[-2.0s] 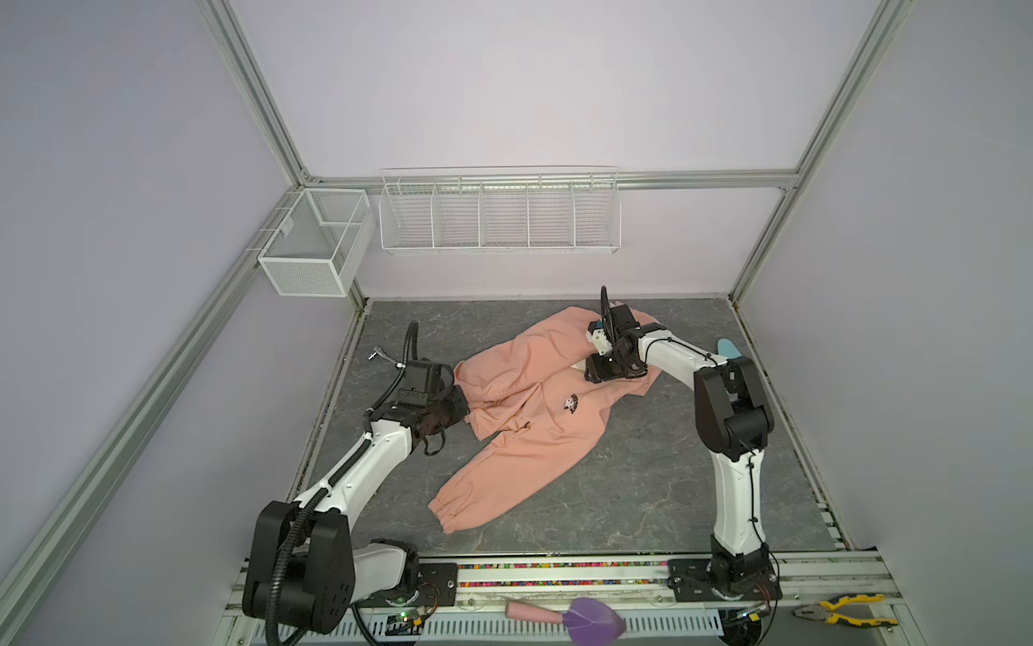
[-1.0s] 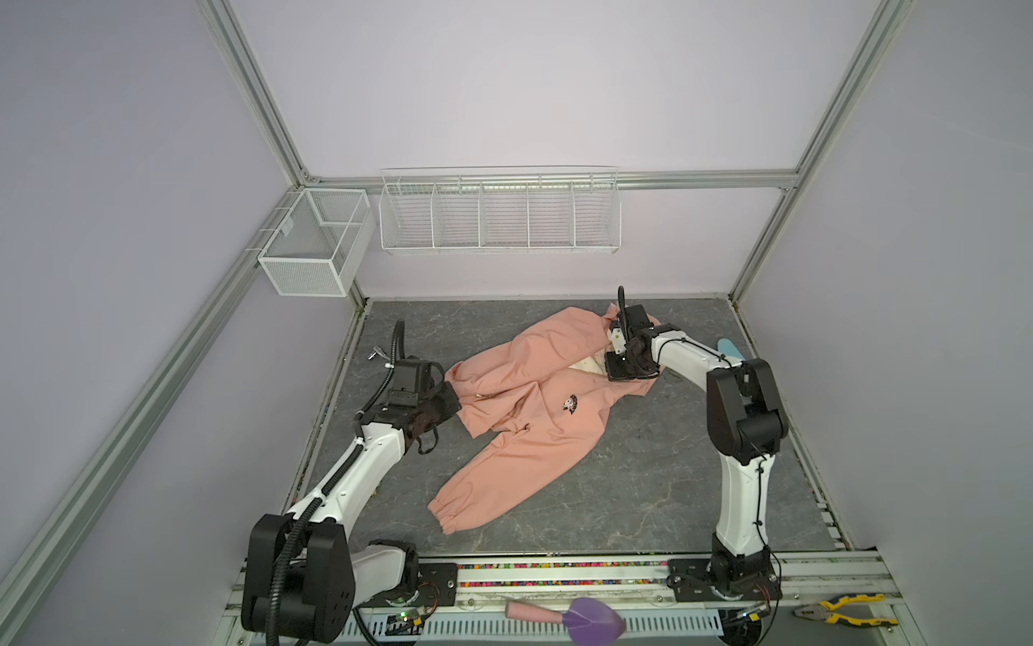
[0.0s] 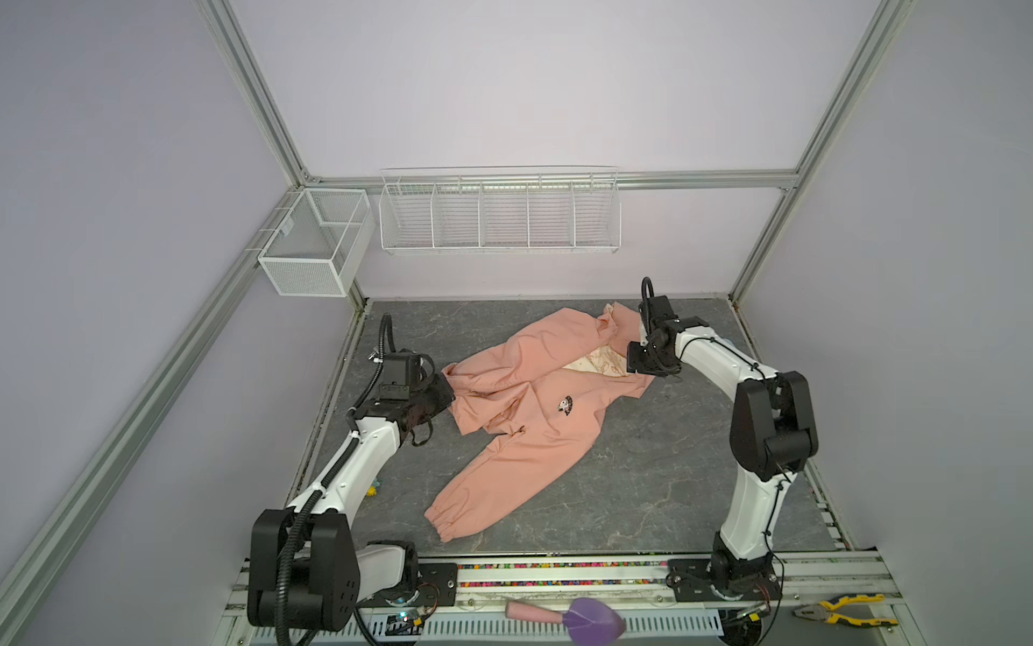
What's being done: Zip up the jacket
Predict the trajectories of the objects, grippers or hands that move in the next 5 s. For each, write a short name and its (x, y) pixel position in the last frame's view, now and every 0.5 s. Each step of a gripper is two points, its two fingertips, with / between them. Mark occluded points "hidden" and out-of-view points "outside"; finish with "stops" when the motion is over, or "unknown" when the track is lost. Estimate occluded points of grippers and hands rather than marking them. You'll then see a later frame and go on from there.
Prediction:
pink hooded jacket: (542, 407) (547, 405) (561, 409) stops
robot's left gripper: (449, 392)/(451, 391) (448, 393)/(450, 392) (448, 395)/(449, 394) (457, 389)/(459, 388) (463, 390)/(465, 389) stops
robot's right gripper: (629, 367)/(647, 369) (646, 378)/(647, 379) (661, 377)/(662, 377) (653, 368)/(669, 377) (536, 381)/(552, 381) (501, 399)/(515, 401) (493, 393)/(506, 395) (490, 392)/(501, 395) stops

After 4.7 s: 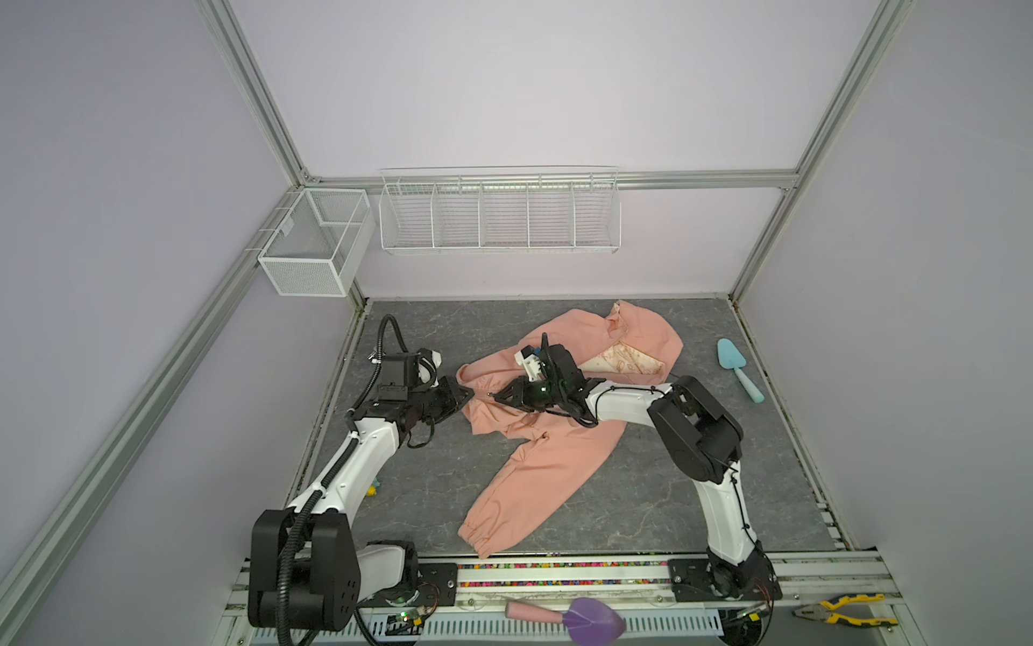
robot's left gripper: (470, 395)/(472, 393) (470, 394)/(472, 393) (474, 393)/(475, 392) (484, 413)/(496, 405) (486, 409)/(498, 402) (499, 412)/(504, 409) (509, 396)/(511, 395) (523, 382)/(524, 381) stops
robot's right gripper: (495, 398)/(499, 399) (491, 392)/(497, 395) (497, 392)/(505, 397) (501, 389)/(508, 393) (502, 389)/(509, 393) (505, 390)/(511, 394) (519, 388)/(527, 395) (529, 369)/(535, 378) (538, 360)/(544, 370) (524, 369)/(532, 379) (519, 365)/(524, 378)

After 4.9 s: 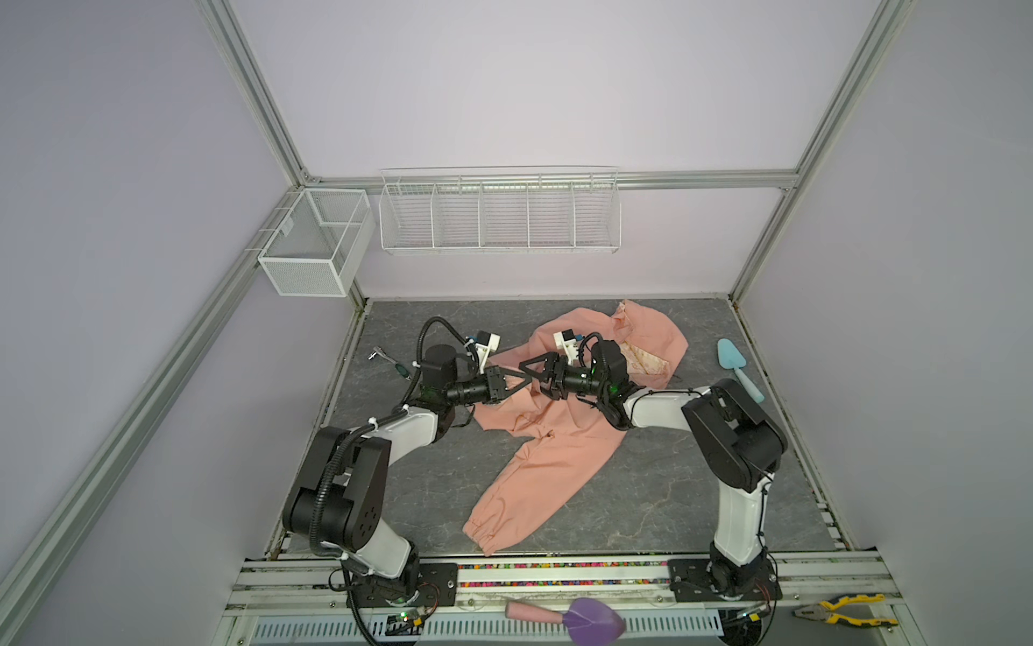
robot's right gripper: (519, 365)/(525, 378) (520, 358)/(521, 370) (528, 367)/(528, 376) (534, 369)/(534, 377) (537, 369)/(537, 378) (525, 358)/(523, 370) (523, 356)/(520, 367) (530, 348)/(526, 358) (541, 355)/(538, 362) stops

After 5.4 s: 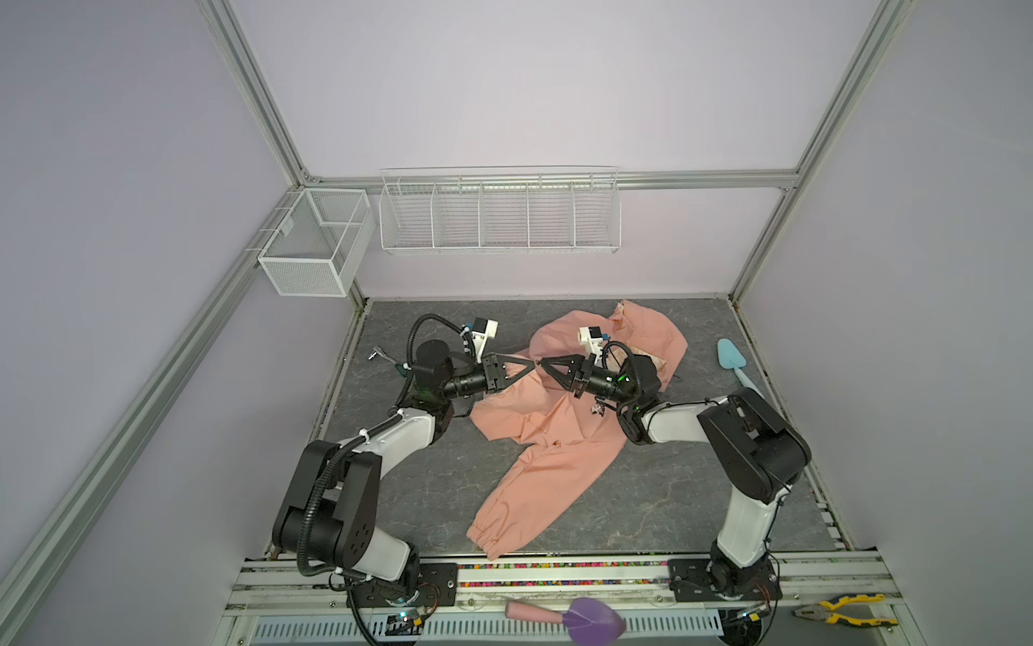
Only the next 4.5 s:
pink hooded jacket: (570, 413) (568, 413) (563, 413) (561, 387) (560, 371) (565, 389) stops
robot's left gripper: (533, 367)/(534, 366) (518, 360)/(519, 360) (485, 348)/(487, 347) (476, 306)/(478, 305) (474, 291)/(483, 289) (419, 329)/(461, 323) (374, 388)/(419, 374) stops
robot's right gripper: (542, 360)/(542, 361) (562, 351)/(563, 351) (604, 348)/(605, 349) (657, 331)/(659, 331) (664, 316)/(671, 320) (710, 317)/(747, 333) (705, 380)/(743, 391) (679, 389)/(715, 392) stops

